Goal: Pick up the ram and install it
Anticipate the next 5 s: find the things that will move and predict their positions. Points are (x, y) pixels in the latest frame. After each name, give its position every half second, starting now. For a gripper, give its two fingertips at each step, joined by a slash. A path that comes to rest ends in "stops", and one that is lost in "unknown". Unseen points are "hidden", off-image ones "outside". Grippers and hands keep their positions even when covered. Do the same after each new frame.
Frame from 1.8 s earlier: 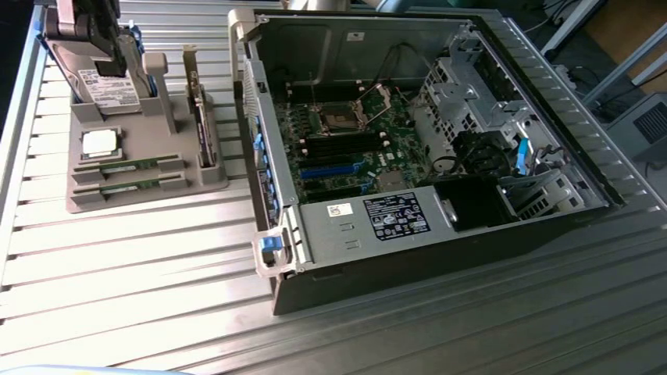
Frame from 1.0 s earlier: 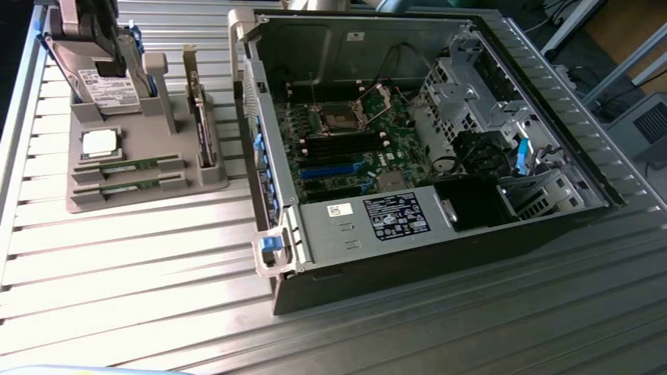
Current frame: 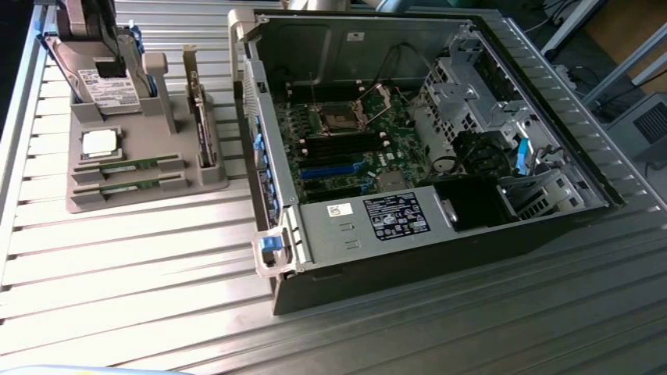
gripper: (115, 70)/(115, 71) (115, 71)/(115, 71) (115, 67)/(116, 75) (115, 61)/(116, 80) (114, 62)/(114, 81) (115, 66)/(115, 84) stops

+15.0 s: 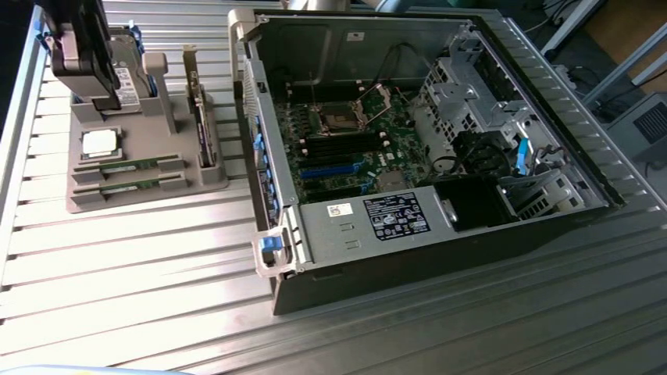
gripper: (110, 87)/(111, 105) (111, 88)/(111, 106) (112, 90)/(112, 108) (114, 92)/(114, 109) (115, 93)/(115, 111) (116, 95)/(116, 113) (116, 97)/(117, 115) (117, 99)/(117, 116) stops

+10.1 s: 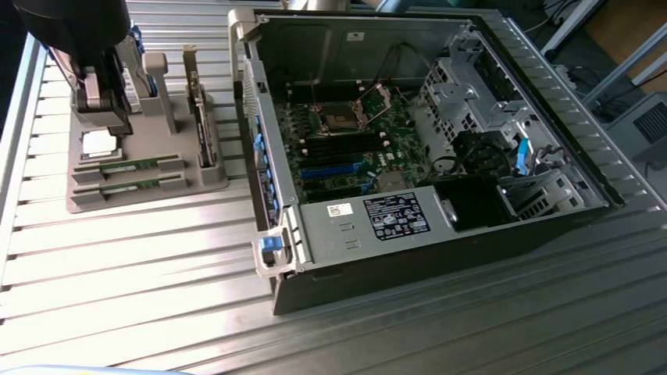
gripper: (122, 113)/(123, 130) (123, 114)/(123, 131) (123, 115)/(123, 132) (123, 116)/(124, 134) (124, 117)/(124, 135) (124, 118)/(124, 135) (124, 120)/(125, 138) (124, 122)/(125, 139) stops

